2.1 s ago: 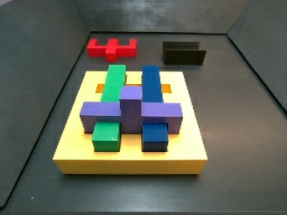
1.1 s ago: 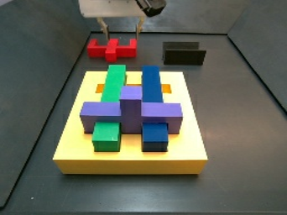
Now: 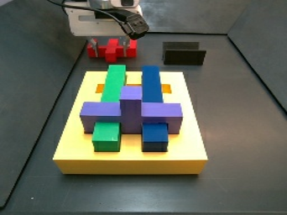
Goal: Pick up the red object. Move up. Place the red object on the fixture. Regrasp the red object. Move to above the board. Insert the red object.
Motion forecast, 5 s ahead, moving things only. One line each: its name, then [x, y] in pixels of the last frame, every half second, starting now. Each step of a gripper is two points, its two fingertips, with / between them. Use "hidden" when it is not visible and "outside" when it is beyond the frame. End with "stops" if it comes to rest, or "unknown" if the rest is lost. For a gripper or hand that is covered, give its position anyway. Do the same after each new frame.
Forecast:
red three-pronged block: [112, 49] [112, 49] [112, 49] [111, 49] [111, 49] [110, 49] [113, 45] [121, 35] [129, 25] [138, 20] [148, 18]
robot gripper: [97, 57]/[125, 57] [97, 57]/[125, 56] [99, 57]/[121, 57] [104, 57]/[117, 57] [104, 57]/[116, 57] [103, 58]/[115, 58] [106, 52]/[119, 52] [114, 41]/[127, 41] [122, 29]/[136, 30] [131, 22]/[145, 23] [141, 19]/[155, 19]

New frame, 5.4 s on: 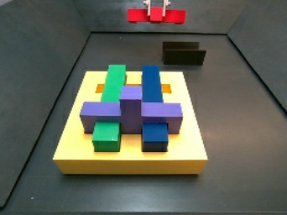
red three-pronged block: [157, 16] [166, 21] [176, 25] [183, 31] [183, 40] [184, 45] stops
robot gripper: [149, 16]/[164, 17] [159, 20]/[174, 20] [169, 23]/[185, 23] [178, 28]/[193, 27] [178, 38]/[193, 37] [174, 40]/[199, 40] [174, 34]/[207, 32] [177, 32]/[209, 30] [177, 30]/[207, 30] [173, 29]/[204, 29] [171, 30]/[203, 28]

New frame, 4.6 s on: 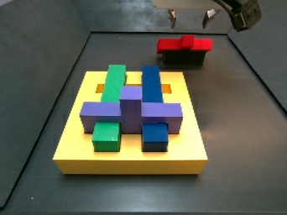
red three-pronged block: [185, 45] [185, 45] [185, 45] [185, 45] [184, 45] [183, 45] [184, 44] [185, 44] [188, 36] [196, 1] hidden
robot gripper: [173, 29]/[204, 28] [171, 31]/[202, 28] [171, 37]/[202, 35] [170, 46]/[201, 44] [172, 48]/[199, 47] [178, 46]/[194, 46] [180, 46]/[194, 45] [181, 45]/[195, 45] [182, 45]/[196, 44] outside outside

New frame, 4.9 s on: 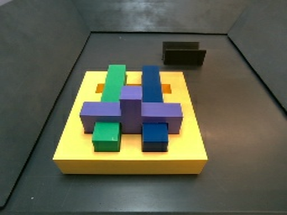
red three-pronged block: hidden hidden hidden [146, 0] [139, 11] [136, 43] [135, 48] [135, 52] [134, 53] [134, 55] [133, 57]
robot gripper: outside outside outside outside outside [124, 33]/[148, 32] [124, 40]/[147, 40] [123, 44]/[146, 44] [123, 45]/[145, 45] [122, 47]/[145, 47] [122, 50]/[144, 50]

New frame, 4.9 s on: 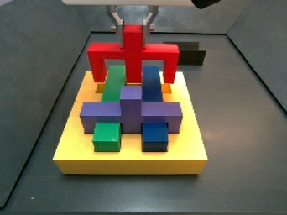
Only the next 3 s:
red three-pronged block: [133, 56] [133, 64] [134, 68] [132, 69] [133, 74] [134, 78] [134, 79]
robot gripper: [122, 48]/[144, 48] [122, 56]/[144, 56] [124, 60]/[145, 61] [122, 61]/[143, 61] [123, 66]/[144, 67] [125, 71]/[145, 72] [124, 71]/[144, 72]

